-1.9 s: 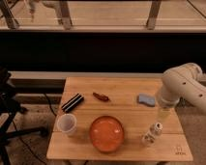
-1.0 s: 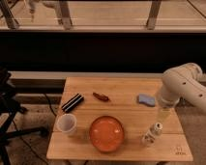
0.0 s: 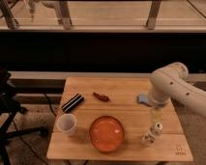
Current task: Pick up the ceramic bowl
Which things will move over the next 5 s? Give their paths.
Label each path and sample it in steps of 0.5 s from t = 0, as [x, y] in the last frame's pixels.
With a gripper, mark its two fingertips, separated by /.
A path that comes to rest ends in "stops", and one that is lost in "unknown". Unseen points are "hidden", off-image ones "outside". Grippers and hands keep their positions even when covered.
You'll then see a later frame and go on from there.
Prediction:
robot's right gripper: [152, 121]/[145, 98] [147, 121]/[138, 99] [145, 121]/[134, 100] [143, 122]/[130, 101] [141, 123]/[126, 104] [139, 125]/[123, 107] [138, 127]/[119, 110] [137, 129]/[117, 112] [136, 131]/[115, 116] [135, 135]/[113, 122] [134, 138]/[112, 125]

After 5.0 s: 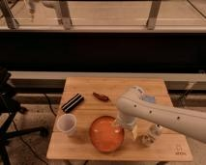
robot's right gripper: [134, 138]/[112, 125] [131, 138]/[111, 126] [130, 139]/[110, 126] [130, 140]/[110, 127] [130, 141]/[110, 128] [130, 142]/[110, 128] [128, 142]/[112, 131] [128, 142]/[114, 132] [122, 138]/[119, 136] stops

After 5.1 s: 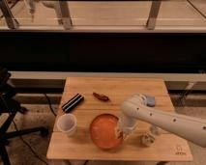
orange ceramic bowl: [107, 131] [107, 131] [107, 131] [108, 130] [110, 126] [111, 123] [111, 122] [111, 121] [111, 119] [112, 121] [113, 123]
robot's right gripper: [122, 137]/[120, 136] [122, 137]/[121, 136] [122, 137]/[121, 136] [122, 137]/[121, 136] [124, 134]/[123, 132] [125, 130]/[124, 129] [127, 131]/[121, 126] [127, 130]/[120, 125] [130, 133]/[116, 121] [134, 134]/[113, 118] [134, 136]/[111, 118]

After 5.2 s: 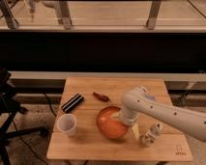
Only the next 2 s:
robot's right gripper: [134, 137]/[112, 119] [134, 138]/[112, 120] [134, 139]/[112, 121] [135, 139]/[113, 122] [136, 140]/[114, 122]

